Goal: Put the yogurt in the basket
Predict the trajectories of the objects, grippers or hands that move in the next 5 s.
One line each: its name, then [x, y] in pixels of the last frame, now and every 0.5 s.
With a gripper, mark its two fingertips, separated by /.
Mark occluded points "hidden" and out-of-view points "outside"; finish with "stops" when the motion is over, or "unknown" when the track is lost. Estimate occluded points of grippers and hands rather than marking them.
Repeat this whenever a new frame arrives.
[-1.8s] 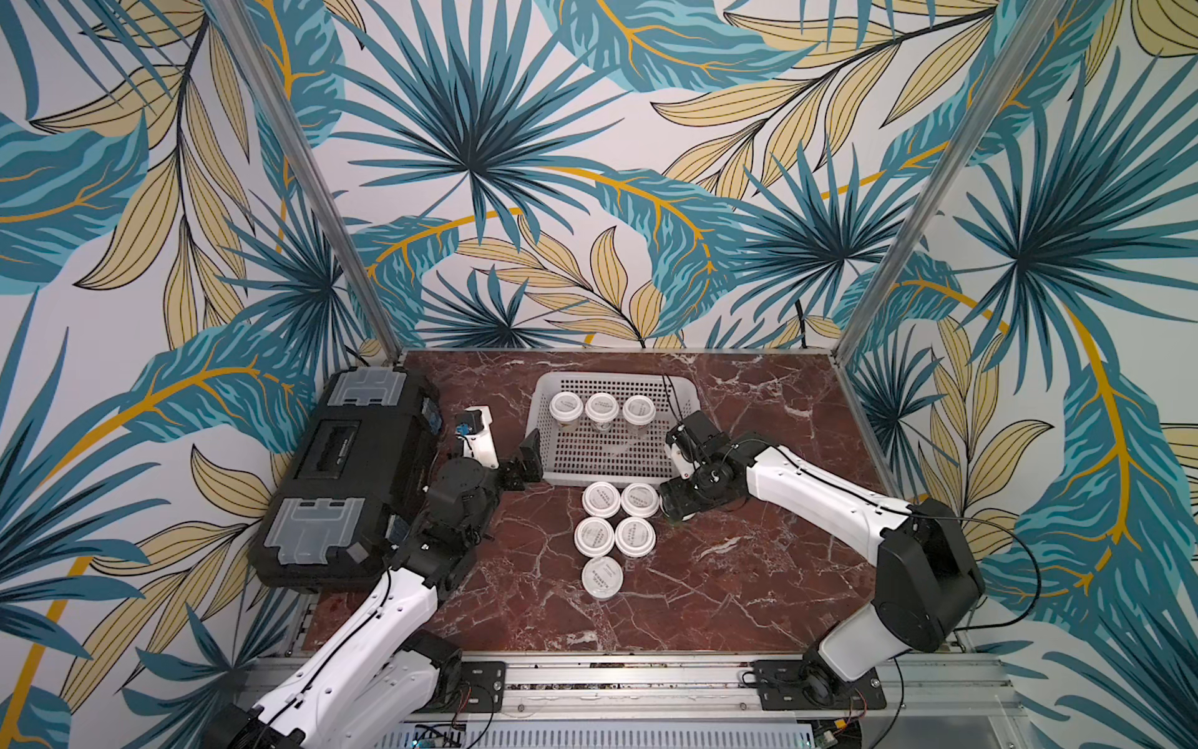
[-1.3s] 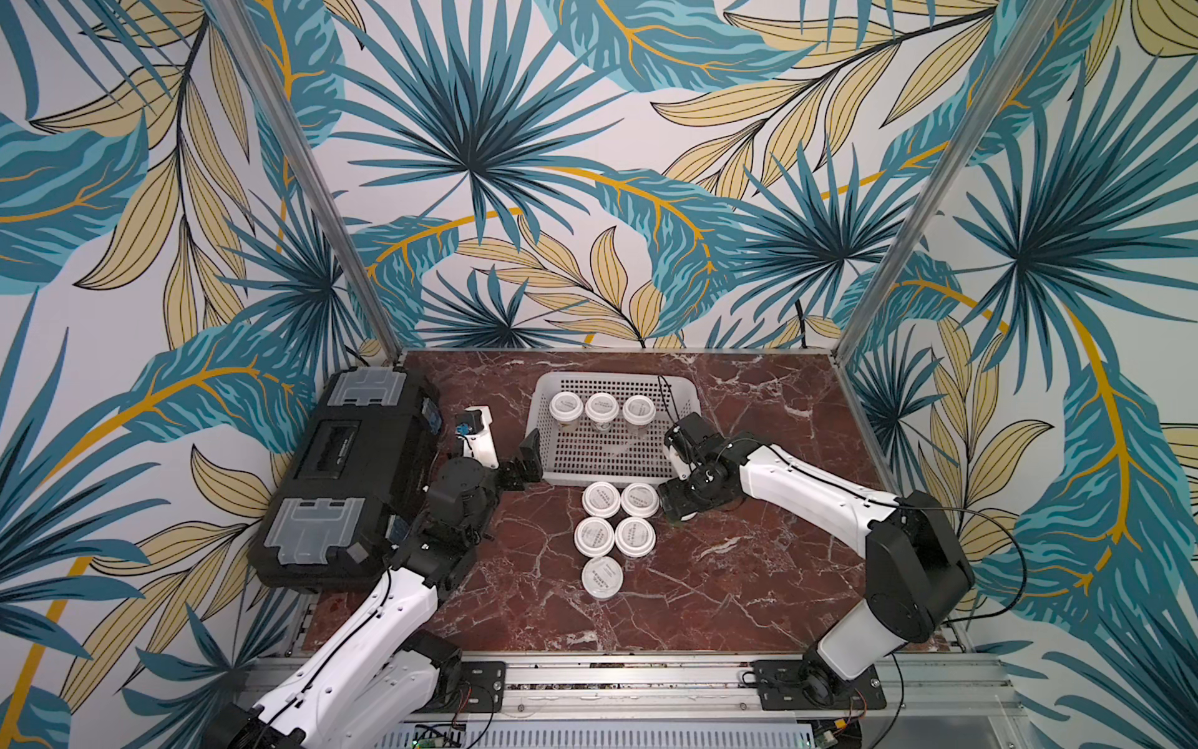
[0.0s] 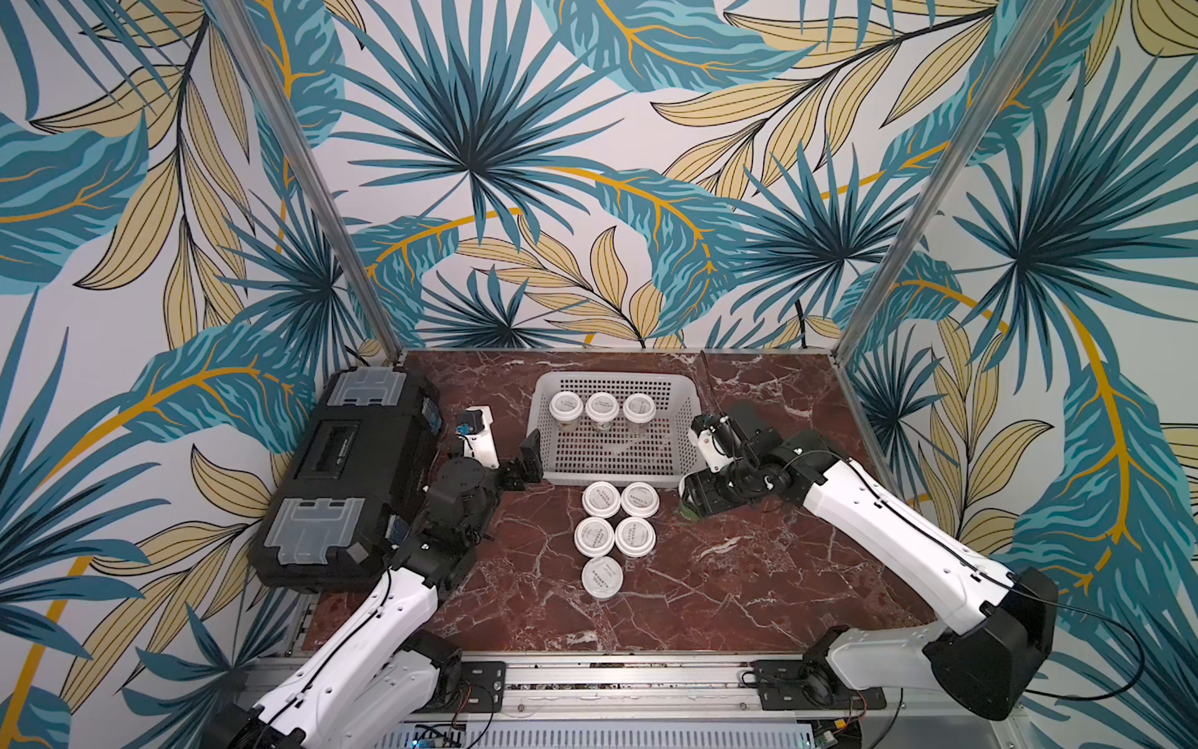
white-lidded yogurt cup: [694, 500] [682, 450] [672, 422] [668, 413] stops
robot's right gripper: [686, 501]/[718, 490] [672, 451]/[705, 441] [657, 421]/[688, 412] [657, 413]/[686, 407] [654, 409]/[682, 404] [651, 413]/[681, 407] [649, 411]/[684, 405] [656, 390]/[689, 385] [659, 398]/[681, 394] [655, 403]/[671, 401] [653, 405]/[668, 403]

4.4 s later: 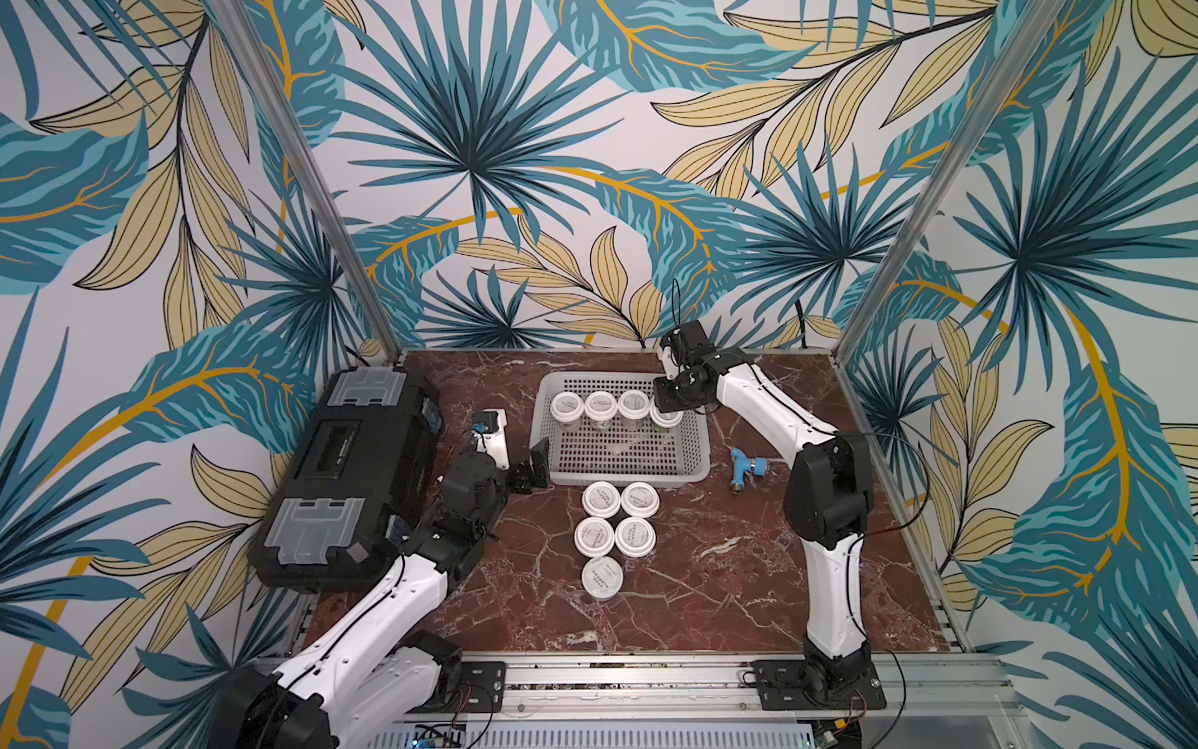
robot's left gripper: [497, 440]/[546, 441] [498, 440]/[546, 441] [499, 441]/[547, 442] [499, 441]/[547, 443] [502, 442]/[550, 443] [506, 442]/[554, 444] [508, 443]/[556, 446] [508, 443]/[556, 446] [534, 437]/[581, 450] [552, 508]/[597, 532] [559, 517]/[606, 540]
robot's right gripper: [655, 403]/[672, 400] [653, 406]/[669, 403] [651, 404]/[668, 401] [648, 401]/[668, 399] [649, 399]/[676, 397] [653, 414]/[678, 413] [628, 412]/[652, 412] [627, 401]/[653, 401] [674, 412]/[710, 408] [684, 424]/[723, 420] [680, 426]/[718, 422]

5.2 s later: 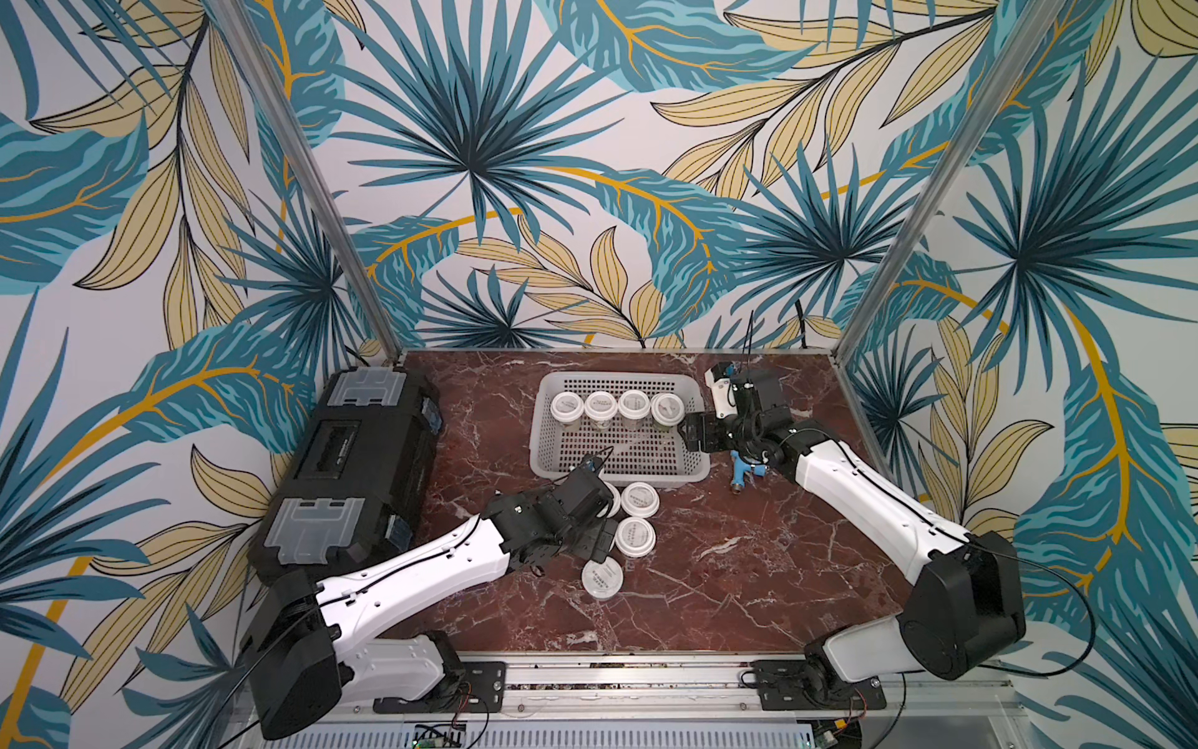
robot's left gripper: [561, 513]/[608, 533] [571, 529]/[610, 547] [575, 531]/[609, 547] [577, 530]/[610, 546] [576, 530]/[609, 546] [571, 529]/[602, 545] [542, 520]/[575, 536] [546, 455]/[581, 470] [557, 427]/[589, 439] [563, 438]/[591, 448] [554, 432]/[582, 440]

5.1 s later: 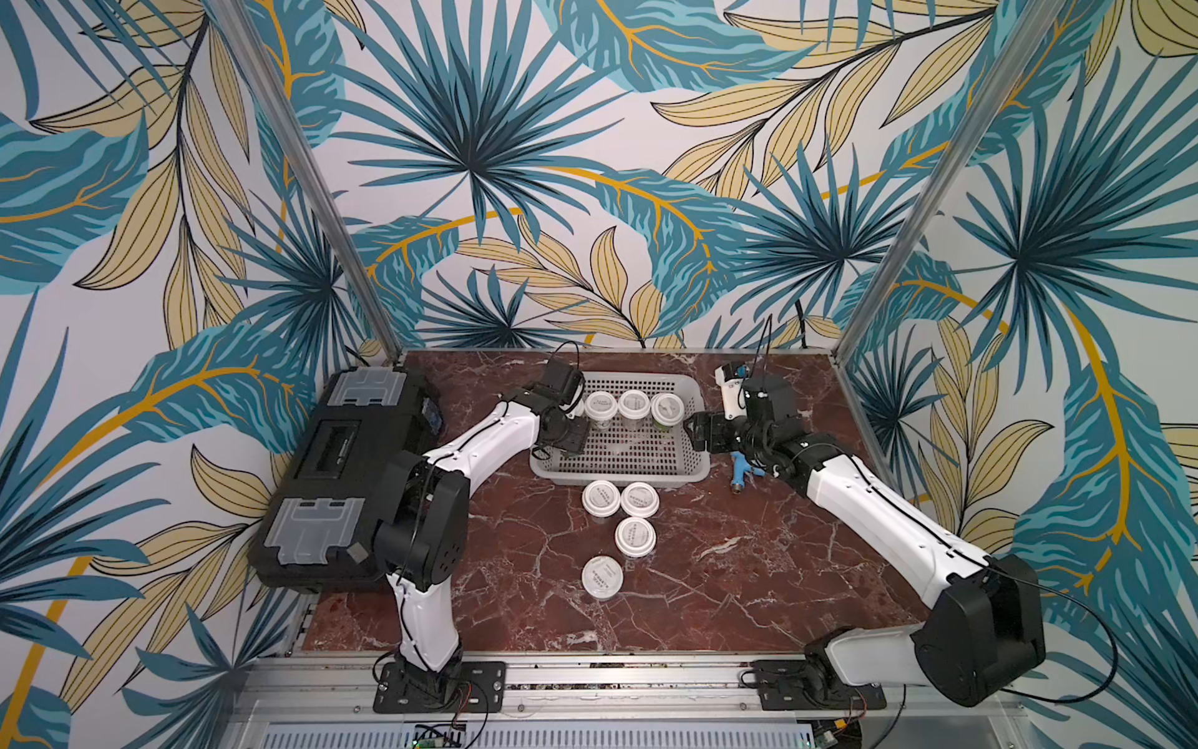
robot's left gripper: [554, 432]/[582, 440] [554, 428]/[584, 437] [544, 424]/[582, 435] [582, 416]/[618, 428] [602, 435]/[636, 447] [596, 447]/[629, 458] [593, 446]/[627, 458] [589, 445]/[623, 457] [599, 448]/[632, 462] [614, 406]/[652, 424] [622, 464]/[659, 489]

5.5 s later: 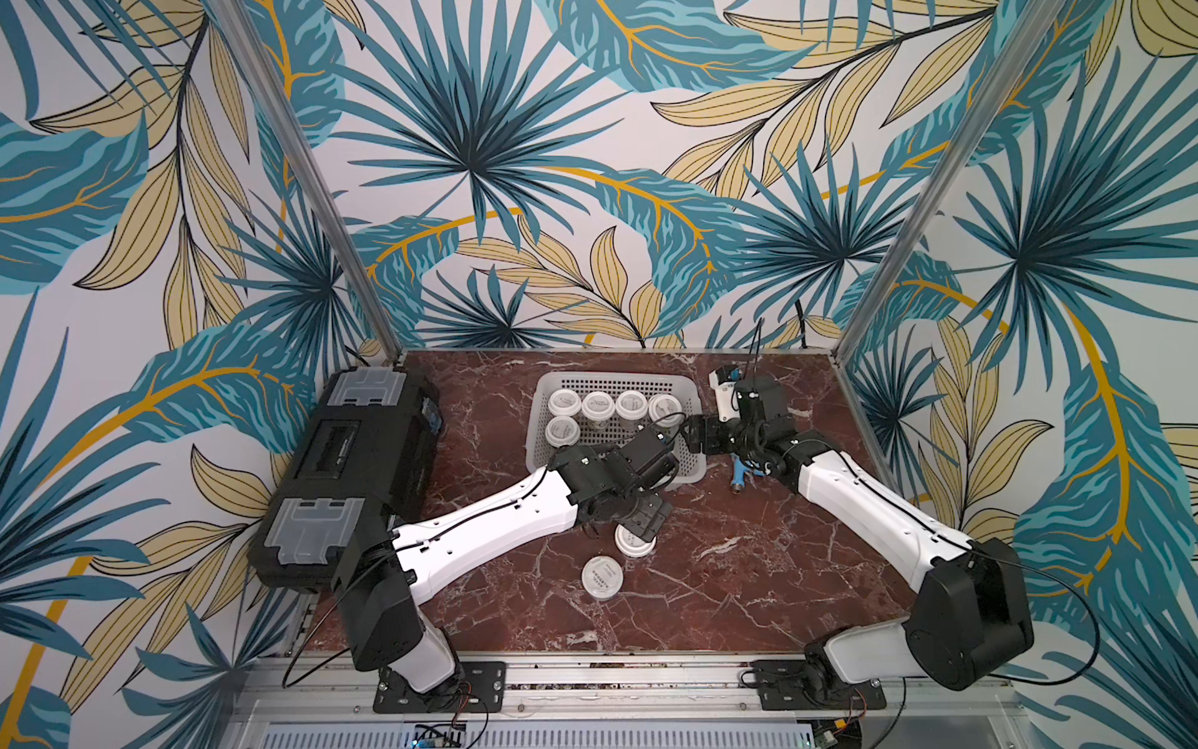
robot's left gripper: [619, 492]/[657, 519] [616, 510]/[651, 535] [619, 520]/[654, 544] [619, 527]/[653, 551] [622, 527]/[653, 548] [621, 526]/[651, 547] [620, 526]/[649, 546] [621, 519]/[650, 540] [618, 511]/[648, 533] [613, 485]/[644, 506] [603, 437]/[634, 456]

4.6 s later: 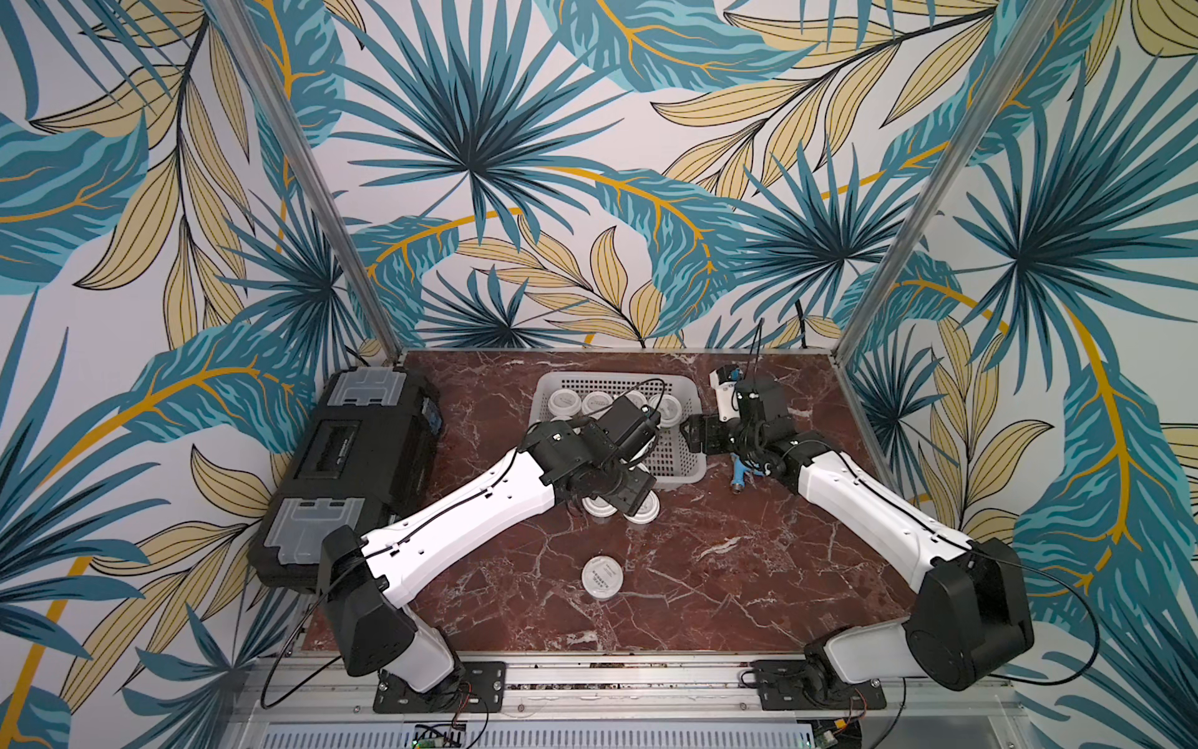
robot's left gripper: [612, 473]/[644, 494] [597, 432]/[628, 450] [599, 418]/[628, 435] [599, 426]/[627, 442] [597, 422]/[625, 437] [589, 429]/[617, 443] [587, 431]/[615, 444] [585, 432]/[613, 445] [583, 431]/[615, 446] [611, 424]/[639, 441] [631, 427]/[659, 443]

